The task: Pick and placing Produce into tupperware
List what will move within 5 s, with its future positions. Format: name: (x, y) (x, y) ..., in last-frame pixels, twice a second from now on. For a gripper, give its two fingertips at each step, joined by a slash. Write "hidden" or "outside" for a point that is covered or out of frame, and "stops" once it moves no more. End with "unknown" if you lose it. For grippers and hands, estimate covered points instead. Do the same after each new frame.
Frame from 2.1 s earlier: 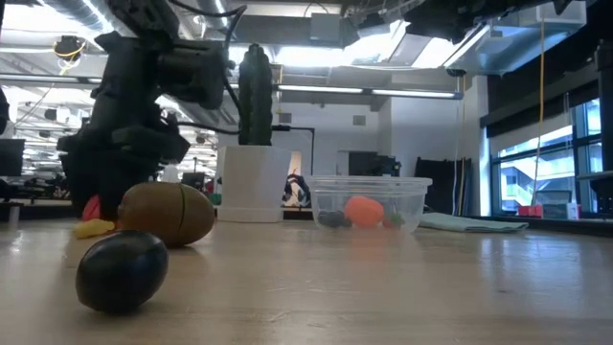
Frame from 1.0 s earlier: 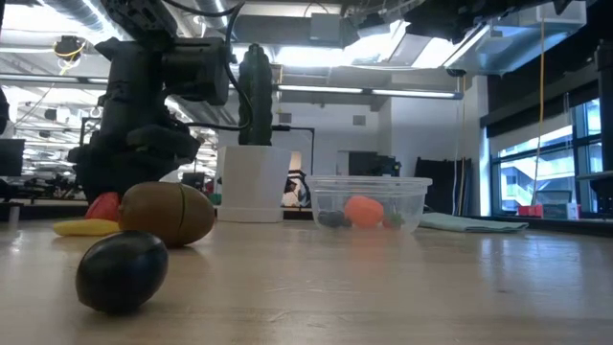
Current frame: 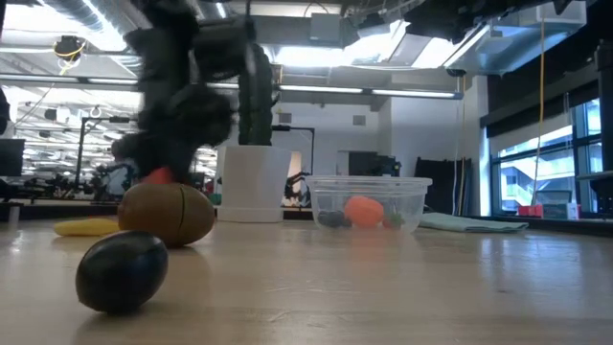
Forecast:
red strawberry: (158, 183) (231, 178) (303, 172) (348, 172) (352, 190) (356, 211) stops
robot's left gripper: (163, 205)/(180, 198) (321, 110)/(333, 97) (352, 152)/(367, 142) (350, 178)/(365, 169) (349, 178)/(369, 166) (342, 133)/(353, 103) (263, 107)/(276, 76) (184, 113)/(207, 76) (168, 125)/(189, 104) (166, 178)/(185, 174) (161, 208)/(178, 216)
robot's right gripper: (404, 20)/(404, 31) (403, 15)/(404, 26) (403, 15)/(404, 26) (403, 17)/(404, 29) (403, 18)/(404, 29) (403, 18)/(404, 30) (403, 18)/(404, 29) (400, 18)/(402, 33) (386, 41)/(389, 57) (391, 27)/(393, 44) (391, 27)/(393, 44)

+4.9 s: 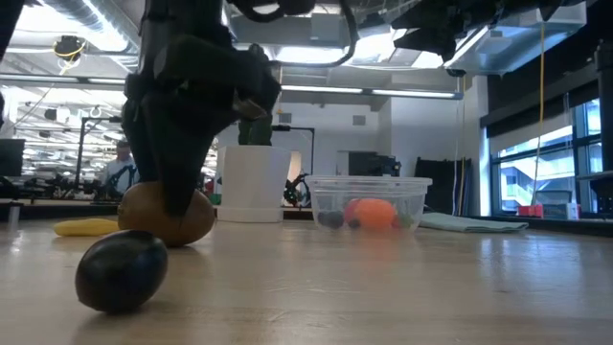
brown kiwi: (166, 215) (158, 213) (140, 212) (143, 213) (142, 213) (163, 201) (190, 187) (217, 173) (315, 144) (349, 168) (352, 210)
robot's left gripper: (161, 205)/(178, 212) (175, 207)/(194, 218) (157, 217)/(174, 226) (139, 220)/(150, 227) (139, 220)/(151, 227) (137, 247)/(150, 254) (130, 255)/(142, 263) (185, 219)/(198, 210) (331, 161)/(351, 145) (349, 158)/(370, 146) (350, 167)/(371, 155)

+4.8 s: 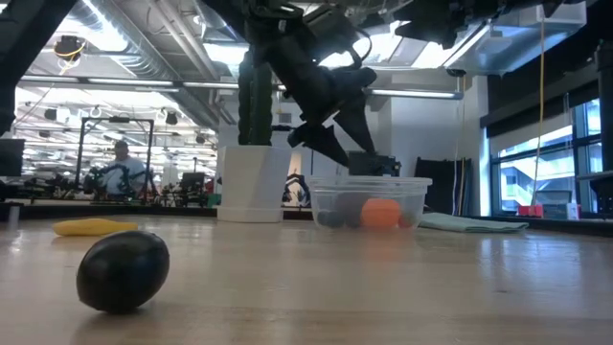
black oval fruit: (122, 271) (122, 271) (122, 271) (122, 271) (122, 271) (119, 272) (108, 274) (137, 271) (265, 202) (341, 170) hidden
robot's left gripper: (350, 165)/(371, 153) (301, 155)/(314, 136) (277, 142)/(271, 131) (245, 113)/(224, 92) (230, 127)/(171, 96) (176, 279)/(66, 313) (173, 288)/(67, 324) (161, 293)/(116, 309) (256, 231)/(241, 229) (354, 165)/(355, 167) (338, 177)/(343, 177)
robot's right gripper: (394, 18)/(394, 33) (394, 18)/(394, 33) (393, 16)/(394, 31) (393, 16)/(394, 32) (395, 23)/(396, 39) (400, 40)/(400, 55) (400, 40)/(400, 54) (400, 40)/(400, 54) (400, 40)/(400, 54) (402, 35)/(402, 49) (414, 14)/(413, 32)

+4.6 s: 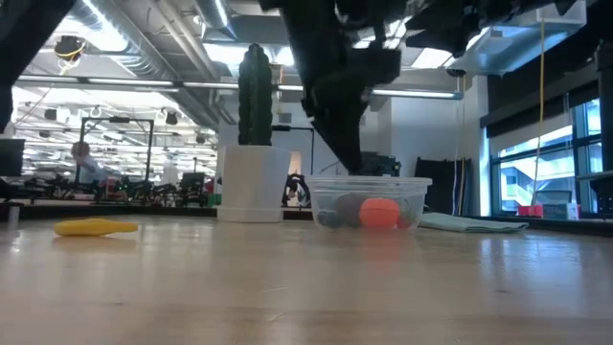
yellow banana: (95, 227) (95, 227) (95, 227) (95, 227) (95, 227) (95, 227) (95, 227) (95, 227) (95, 227) (95, 227) (108, 218)
robot's left gripper: (351, 168)/(354, 170) (340, 177)/(347, 177) (350, 174)/(356, 174) (347, 174)/(357, 173) (324, 161)/(332, 157) (259, 92)/(259, 81) (190, 86)/(184, 73) (109, 168)/(98, 169) (83, 226)/(74, 232) (77, 235)/(69, 239) (71, 237)/(70, 238)
robot's right gripper: (405, 29)/(405, 45) (414, 15)/(413, 32) (414, 17)/(413, 34) stops

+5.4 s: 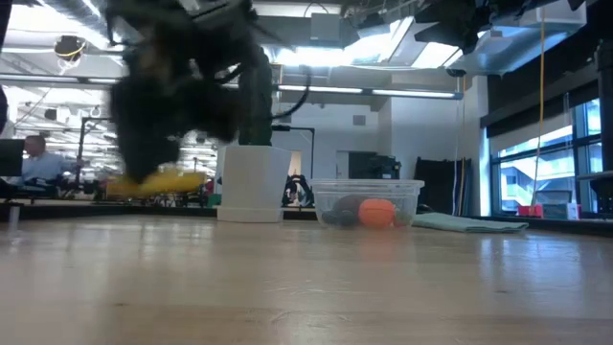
yellow banana: (155, 184) (300, 120) (362, 130) (368, 168) hidden hidden hidden hidden hidden hidden hidden
robot's left gripper: (136, 194)/(136, 194) (353, 104)/(353, 103) (359, 131)/(360, 131) (359, 194)/(360, 193) (361, 188)/(368, 186) (327, 110)/(331, 104) (227, 21)/(226, 6) (105, 82)/(82, 53) (17, 129)/outside outside outside
robot's right gripper: (415, 21)/(414, 38) (414, 25)/(414, 40) (414, 28)/(415, 41) (414, 28)/(415, 41) (415, 32)/(416, 44) (416, 32)/(416, 44) (414, 31)/(415, 43) (412, 23)/(413, 35) (410, 27)/(412, 40) (403, 38)/(405, 50) (403, 39)/(405, 50)

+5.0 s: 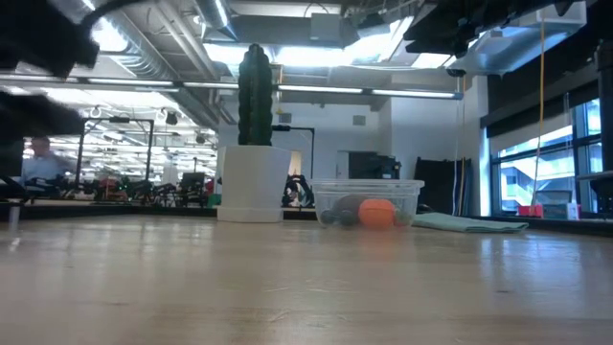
dark red fruit: hidden hidden hidden hidden hidden (252, 28) (321, 83) (377, 137) (379, 181) (382, 196) hidden
robot's left gripper: outside outside outside outside outside (365, 43)/(362, 16) (363, 81)/(371, 72) (375, 141)/(385, 137) (376, 185)/(387, 182) (376, 193)/(388, 191) (371, 155)/(379, 152)
robot's right gripper: (403, 39)/(405, 50) (403, 39)/(405, 50) (403, 39)/(405, 50) (403, 39)/(405, 50) (402, 33)/(404, 46) (401, 6)/(403, 20) (401, 1)/(404, 14) (402, 4)/(404, 17) (404, 14)/(406, 26) stops

